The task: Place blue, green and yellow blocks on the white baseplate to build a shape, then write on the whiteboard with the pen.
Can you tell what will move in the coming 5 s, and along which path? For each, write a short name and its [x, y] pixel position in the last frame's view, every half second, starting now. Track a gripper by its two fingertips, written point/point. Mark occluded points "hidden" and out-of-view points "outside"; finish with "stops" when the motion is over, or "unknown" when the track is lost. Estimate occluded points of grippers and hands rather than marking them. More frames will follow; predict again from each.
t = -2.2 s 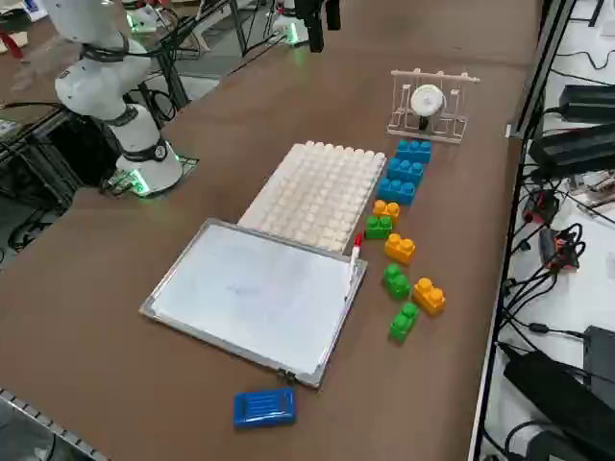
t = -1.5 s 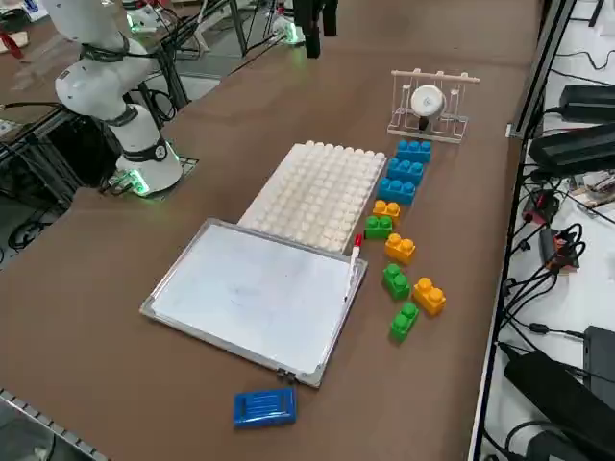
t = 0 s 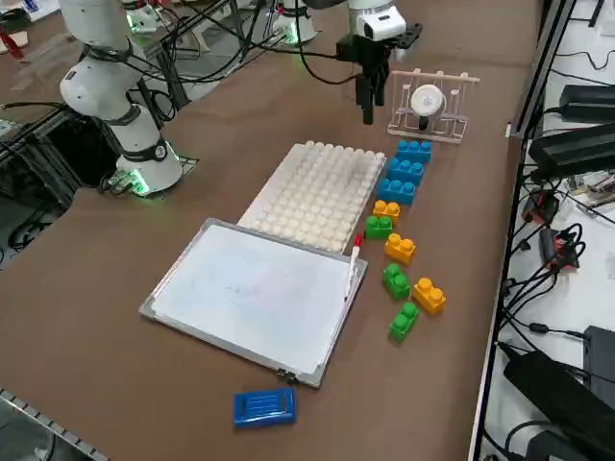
gripper: [368, 123]/[380, 106] [391, 142]/[401, 122] [398, 155]/[406, 134] [402, 160]/[410, 139] [405, 164]/[412, 143] [409, 170]/[416, 149] [411, 172]/[417, 152] [410, 173]/[416, 154] [410, 173]/[416, 157] [409, 176]/[414, 160] [408, 177]/[413, 163]

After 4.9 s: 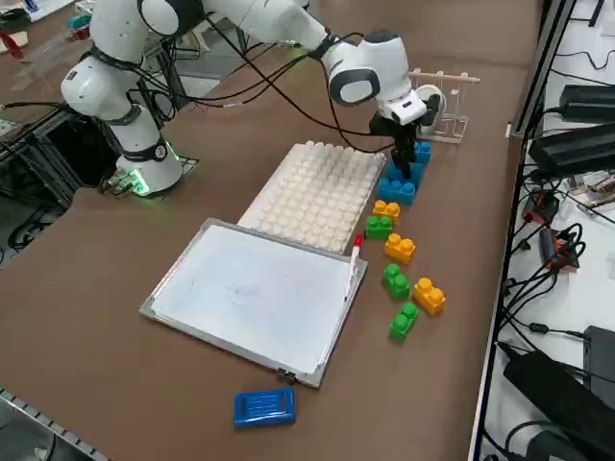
blue block: [405, 172] [405, 172] [405, 172] [402, 160] [399, 145] [382, 137] [354, 136] [325, 136] [308, 135] [303, 134] [297, 134]
gripper: [408, 177]/[413, 163] [408, 176]/[412, 167] [408, 176]/[411, 167] [410, 170]/[412, 162] [411, 146]/[411, 139] [392, 138]/[392, 131] [356, 134]/[355, 127] [325, 138]/[323, 130] [316, 135]/[310, 129] [313, 134]/[304, 128] [307, 135]/[295, 131]

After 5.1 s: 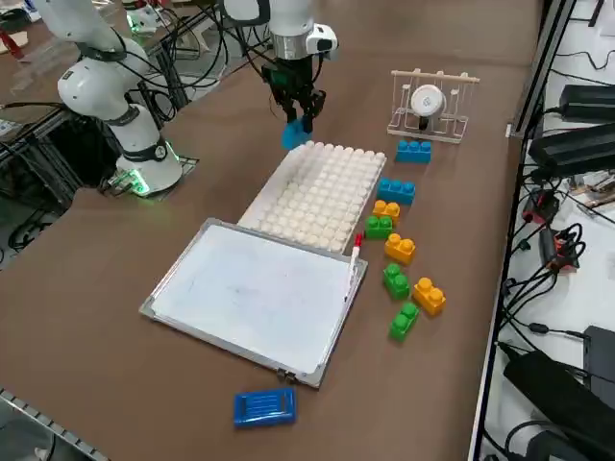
blue block: [296, 134] [294, 138] [291, 143] [288, 152] [285, 160] [283, 165] stops
gripper: [306, 132]/[295, 128] [306, 129]/[293, 126] [300, 140]/[287, 138] [290, 145]/[278, 143] [290, 152]/[277, 150] [291, 164]/[279, 161] stops

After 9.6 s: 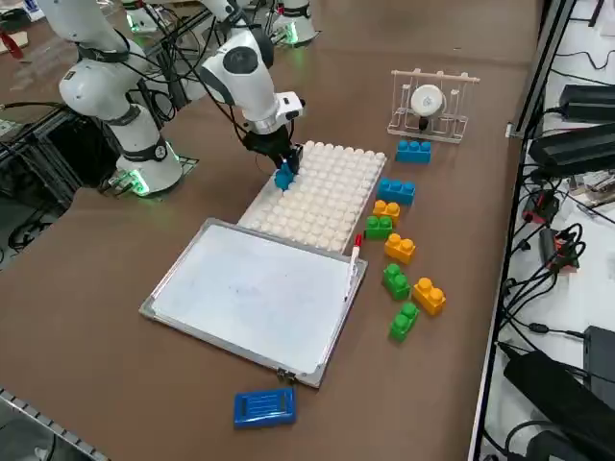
gripper: [293, 172]/[282, 169] [293, 173]/[282, 169] [296, 183]/[275, 176] [301, 180]/[276, 171] [302, 165]/[277, 155] [300, 145]/[278, 130] [313, 142]/[298, 121] [330, 168]/[324, 141] [335, 179]/[341, 151] [347, 194]/[359, 168] [362, 204]/[374, 178]

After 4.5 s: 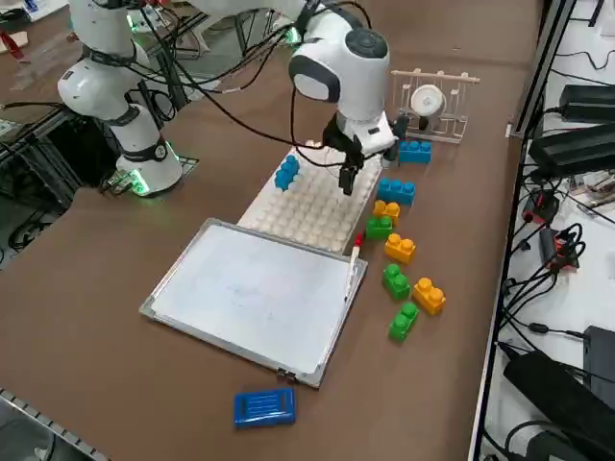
yellow block: [386, 211] [386, 212] [386, 213] [386, 213] [386, 213] [386, 213] [386, 213] [387, 213] [387, 212] [385, 207] [380, 196]
gripper: [347, 194]/[359, 168] [362, 204]/[374, 178] [374, 215]/[384, 189] [376, 216]/[387, 190] [378, 217]/[388, 192] [382, 218]/[390, 196] [382, 219]/[390, 198] [382, 220]/[388, 202] [384, 217]/[389, 206] [385, 217]/[388, 206] [384, 207]/[385, 196]

